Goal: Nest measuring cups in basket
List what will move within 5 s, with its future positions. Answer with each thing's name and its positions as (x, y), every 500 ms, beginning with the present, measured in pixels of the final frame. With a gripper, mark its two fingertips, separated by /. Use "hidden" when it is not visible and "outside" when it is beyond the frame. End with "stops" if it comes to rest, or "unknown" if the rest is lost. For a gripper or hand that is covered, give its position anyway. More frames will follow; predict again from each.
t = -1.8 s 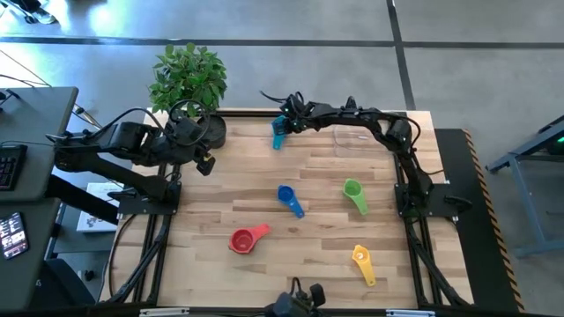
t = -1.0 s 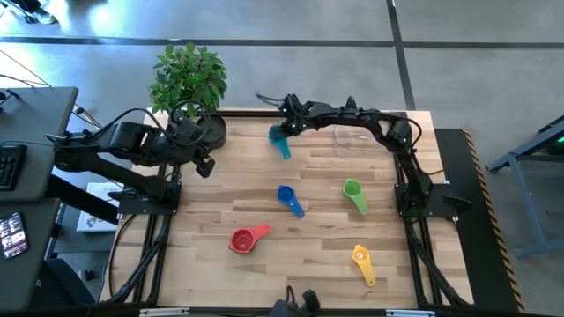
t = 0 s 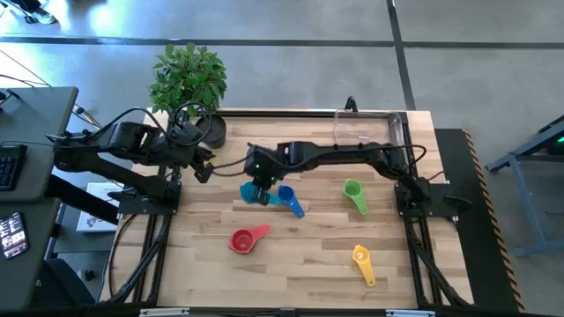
teal measuring cup: (256, 194) (245, 217) (244, 229) (247, 230) (247, 234) (247, 239) stops
robot's left gripper: (212, 152)/(214, 155) (212, 160)/(215, 162) (212, 169)/(215, 170) (215, 177)/(219, 179) (219, 186)/(222, 188) stops
robot's right gripper: (253, 184)/(253, 184) (239, 206)/(239, 206) (236, 218)/(236, 218) (240, 220)/(240, 220) (254, 219)/(254, 219) (239, 228)/(239, 228) (242, 229)/(242, 229) (240, 229)/(240, 229) (240, 231)/(240, 230) (244, 230)/(243, 225) (261, 242)/(262, 237)

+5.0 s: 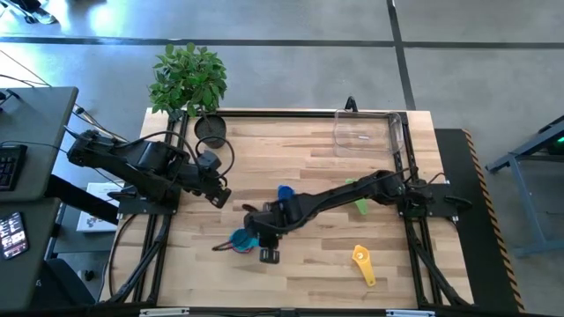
robot's left gripper: (219, 188)/(222, 191) (220, 188)/(223, 191) (220, 190)/(222, 193) (219, 191)/(222, 194) (219, 191)/(222, 194) (218, 190)/(221, 194) (211, 196)/(214, 199) (220, 208)/(223, 211) (223, 211)/(226, 213) (231, 209)/(233, 210) (234, 214)/(237, 215)
robot's right gripper: (261, 242)/(262, 237) (259, 255)/(262, 250) (261, 252)/(264, 248) (258, 237)/(261, 233) (264, 226)/(268, 222) (268, 210)/(271, 205) (281, 215)/(282, 210) (277, 231)/(279, 227) (268, 228)/(271, 224) (265, 223)/(268, 219) (265, 222)/(268, 219)

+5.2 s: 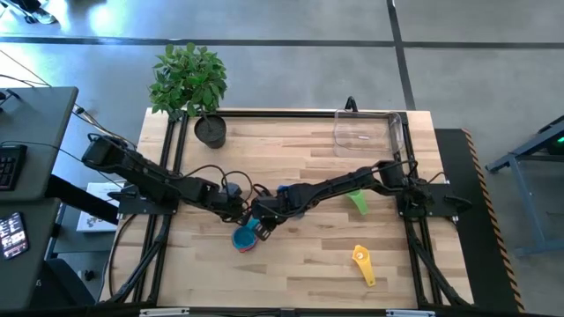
robot's left gripper: (240, 215)/(242, 216) (244, 213)/(247, 214) (245, 213)/(248, 214) (245, 211)/(248, 213) (238, 205)/(241, 207) (239, 196)/(240, 198) (236, 182)/(236, 184) (235, 171)/(236, 174) (234, 169)/(236, 172) (234, 166)/(235, 168) (232, 164)/(234, 166)
robot's right gripper: (264, 222)/(267, 219) (264, 220)/(267, 217) (259, 215)/(262, 212) (262, 213)/(265, 210) (271, 209)/(274, 204) (301, 201)/(303, 196) (322, 194)/(325, 189) (344, 185)/(348, 182) (349, 180)/(354, 176) (350, 184)/(354, 178) (349, 185)/(354, 180)

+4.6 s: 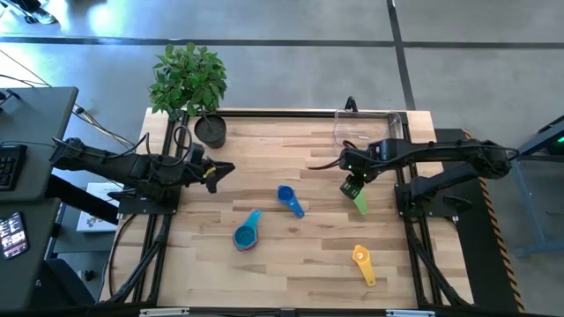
green measuring cup: (355, 194) (355, 194) (355, 194) (355, 194) (355, 194) (355, 194) (355, 194) (346, 187) (325, 172) (312, 162) (310, 158)
robot's left gripper: (233, 165)/(235, 167) (232, 164)/(234, 166) (232, 162)/(233, 165) (226, 150)/(229, 154) (218, 139)/(221, 142) (218, 138)/(221, 141) (218, 139)/(221, 141) (220, 143)/(222, 145) (227, 157)/(229, 159) (240, 180)/(242, 182) (243, 193)/(245, 194)
robot's right gripper: (349, 184)/(354, 178) (349, 186)/(354, 181) (346, 187)/(352, 182) (346, 188)/(353, 185) (345, 191)/(352, 188) (344, 196)/(350, 192) (348, 196)/(349, 195) (339, 191)/(339, 191) (315, 174)/(315, 174) (308, 161)/(308, 161) (307, 160)/(307, 160)

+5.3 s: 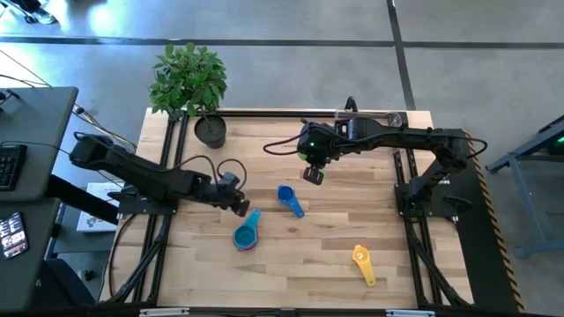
teal measuring cup: (247, 232) (247, 232) (249, 232) (251, 234) (252, 234) (252, 234) (252, 234) (256, 234) (261, 234) (266, 234) (271, 235)
red measuring cup: (247, 233) (247, 233) (249, 234) (251, 235) (252, 236) (252, 236) (252, 236) (256, 236) (261, 236) (266, 236) (271, 237)
green measuring cup: (310, 158) (310, 158) (310, 158) (309, 159) (299, 165) (292, 169) (299, 169) (302, 171) (304, 173) stops
robot's left gripper: (244, 202)/(246, 204) (245, 213)/(248, 214) (255, 216)/(258, 217) (265, 219)/(267, 220) (259, 200)/(261, 202) (241, 204)/(242, 206) (223, 224)/(226, 227) (223, 234)/(226, 237) (231, 235)/(234, 238) (245, 232)/(247, 234) (254, 227)/(257, 230)
robot's right gripper: (307, 159)/(307, 159) (306, 159)/(306, 159) (306, 159)/(306, 159) (306, 159)/(306, 159) (298, 170)/(298, 170) (284, 177)/(284, 177) (294, 173)/(294, 173) (297, 174)/(297, 174) (298, 176)/(298, 176) stops

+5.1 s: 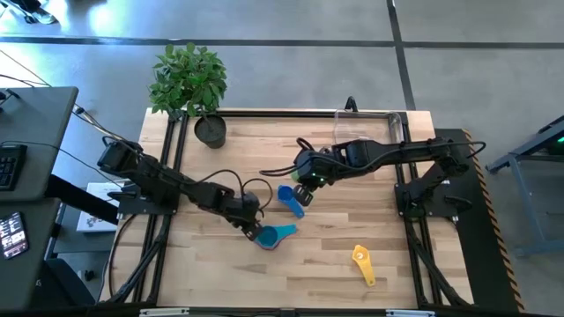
green measuring cup: (304, 177) (281, 186) (273, 194) (270, 205) (274, 212) (277, 220) (275, 227) (275, 225) (275, 228) (274, 230) (273, 233)
robot's left gripper: (253, 226)/(256, 229) (248, 222)/(250, 224) (244, 210)/(245, 212) (241, 193)/(243, 194) (241, 184)/(244, 185) stops
robot's right gripper: (298, 181)/(298, 181) (279, 194)/(279, 194) (270, 204)/(270, 204) (271, 215)/(271, 215) (276, 217)/(276, 217) (280, 229)/(280, 229) (276, 234)/(276, 234) (280, 234)/(280, 234) (280, 235)/(279, 235) (278, 236)/(276, 233) (284, 224)/(284, 220)

